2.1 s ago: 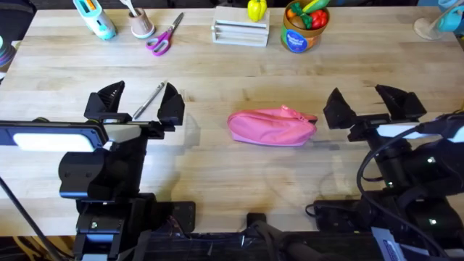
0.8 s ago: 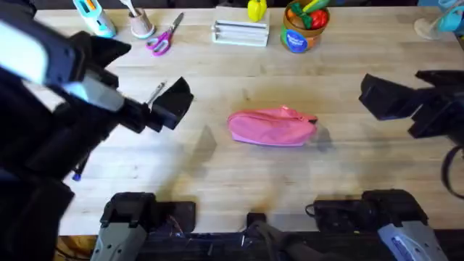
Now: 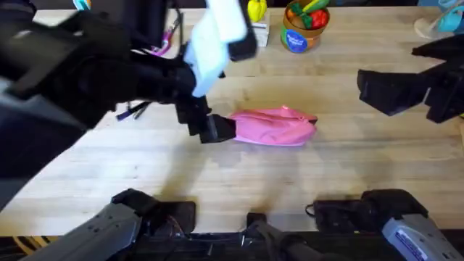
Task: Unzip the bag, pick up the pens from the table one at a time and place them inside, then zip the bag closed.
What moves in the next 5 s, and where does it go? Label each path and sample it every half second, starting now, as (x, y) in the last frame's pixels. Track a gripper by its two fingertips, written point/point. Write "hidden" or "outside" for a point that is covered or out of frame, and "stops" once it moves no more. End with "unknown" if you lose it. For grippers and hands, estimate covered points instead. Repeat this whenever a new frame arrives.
robot's left gripper: (226, 77)/(237, 118) (239, 100)/(243, 133) (244, 105)/(247, 136) (248, 110)/(249, 121) (248, 117)/(248, 117) stops
robot's right gripper: (363, 68)/(415, 48) (363, 68)/(416, 47) (363, 68)/(416, 47) (363, 68)/(416, 47) (347, 68)/(390, 54) (297, 91)/(319, 89) (285, 105)/(302, 111) (289, 117)/(299, 119) (290, 126)/(290, 126) (294, 114)/(294, 114) (294, 102)/(294, 102)

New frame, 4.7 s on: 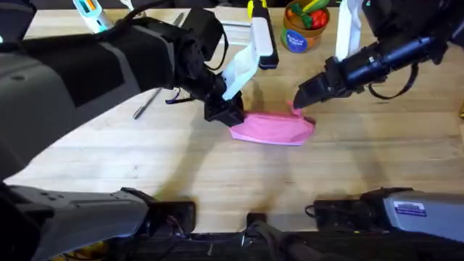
robot's left gripper: (246, 117)/(246, 117) (246, 117)/(246, 117) (244, 118)/(244, 118) (244, 117)/(244, 117) (244, 114)/(245, 120) (242, 102)/(246, 132) (218, 102)/(225, 132) (185, 85)/(194, 126) (177, 82)/(188, 122) stops
robot's right gripper: (295, 105)/(295, 105) (286, 100)/(286, 100) (243, 107)/(243, 107) (244, 99)/(260, 100) (289, 66)/(321, 58) (308, 52)/(345, 37) (329, 67)/(369, 46) (296, 104)/(325, 81) (281, 123)/(297, 92) (279, 122)/(287, 106) (279, 120)/(279, 120)

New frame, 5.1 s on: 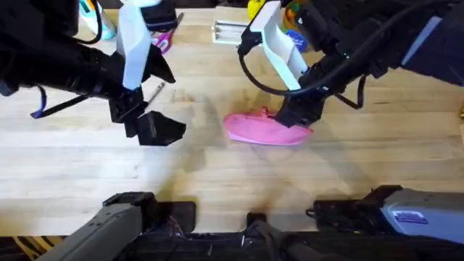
robot's left gripper: (177, 82)/(188, 122) (177, 84)/(188, 124) (177, 84)/(188, 124) (177, 84)/(188, 124) (177, 84)/(188, 125) (177, 84)/(188, 125) (177, 84)/(188, 125) (176, 85)/(187, 125) (158, 69)/(176, 106) (155, 70)/(176, 91) (130, 72)/(160, 79)
robot's right gripper: (278, 118)/(278, 118) (272, 120)/(273, 120) (269, 112)/(269, 112) (267, 116)/(267, 116) (267, 125)/(267, 125) (263, 131)/(266, 114) (261, 137)/(267, 109) (273, 127)/(280, 91) (331, 85)/(375, 38) (326, 94)/(368, 59) (324, 92)/(367, 58)

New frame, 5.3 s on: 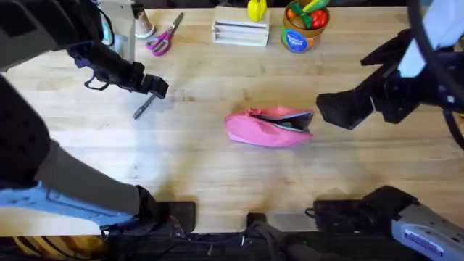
silver pen: (150, 100) (150, 100) (149, 100) (147, 94) (155, 67) (242, 75) (308, 93) (320, 115) hidden hidden hidden
robot's left gripper: (134, 88)/(162, 93) (134, 91)/(161, 95) (137, 91)/(161, 95) (149, 93)/(149, 93) (161, 63)/(161, 64) (250, 70)/(250, 70) (320, 92)/(320, 92) (327, 114)/(327, 114) (288, 126)/(288, 126) (258, 114)/(260, 120) (251, 98)/(261, 129)
robot's right gripper: (321, 91)/(362, 60) (321, 90)/(363, 59) (323, 89)/(364, 59) (328, 87)/(371, 56) (349, 75)/(405, 45) (371, 95)/(433, 66) (374, 106)/(434, 78) (374, 106)/(434, 78) (374, 105)/(434, 77) (374, 98)/(436, 70) (374, 98)/(436, 70)

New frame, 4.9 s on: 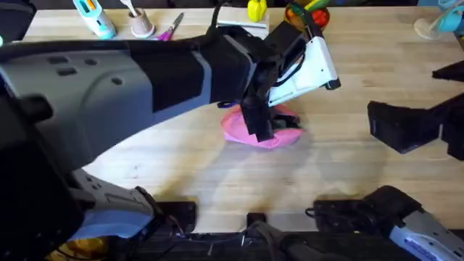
robot's left gripper: (252, 97)/(262, 128) (239, 73)/(256, 108) (211, 57)/(232, 91) (177, 68)/(192, 101) (186, 85)/(191, 118) (194, 100)/(194, 127) (193, 101)/(194, 127) (193, 101)/(194, 127) (195, 99)/(196, 126) (201, 88)/(202, 116) (222, 85)/(219, 116)
robot's right gripper: (374, 98)/(436, 70) (372, 100)/(433, 72) (345, 109)/(391, 81) (281, 88)/(315, 75) (231, 81)/(259, 77) (209, 111)/(234, 104) (212, 117)/(226, 112) (218, 116)/(222, 115) (221, 112)/(221, 112) (222, 88)/(222, 88) (222, 86)/(222, 86)

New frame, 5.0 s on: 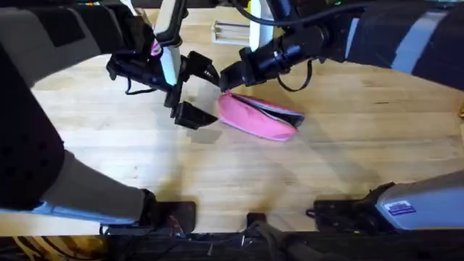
robot's left gripper: (222, 85)/(219, 116) (224, 88)/(221, 118) (233, 91)/(230, 117) (231, 103)/(231, 103) (232, 104)/(232, 104) (237, 103)/(237, 103) (235, 105)/(235, 105) (235, 105)/(235, 105) (231, 106)/(231, 106) (233, 93)/(230, 120) (225, 90)/(222, 119)
robot's right gripper: (222, 86)/(222, 86) (222, 86)/(222, 86) (222, 86)/(222, 86) (225, 90)/(226, 90) (256, 97)/(256, 97) (288, 89)/(289, 89) (317, 85)/(318, 85) (325, 102)/(325, 102) (335, 67)/(370, 84) (347, 75)/(388, 86) (354, 75)/(398, 81)

